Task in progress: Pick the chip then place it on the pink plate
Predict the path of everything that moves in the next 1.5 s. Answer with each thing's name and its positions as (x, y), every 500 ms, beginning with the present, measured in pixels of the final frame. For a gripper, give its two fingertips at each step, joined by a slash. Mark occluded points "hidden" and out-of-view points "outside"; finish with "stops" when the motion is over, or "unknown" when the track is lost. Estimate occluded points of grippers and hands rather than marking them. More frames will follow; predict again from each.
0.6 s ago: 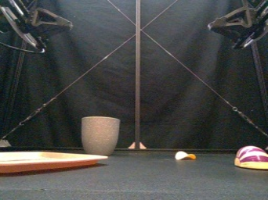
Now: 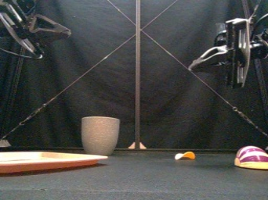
left gripper: (70, 32)/(70, 35) (69, 36)/(68, 39) (68, 38)/(67, 42) (68, 38)/(67, 41)
right gripper: (189, 68)/(190, 70) (186, 102)/(200, 121) (182, 125)/(202, 149) (175, 135)/(196, 156)

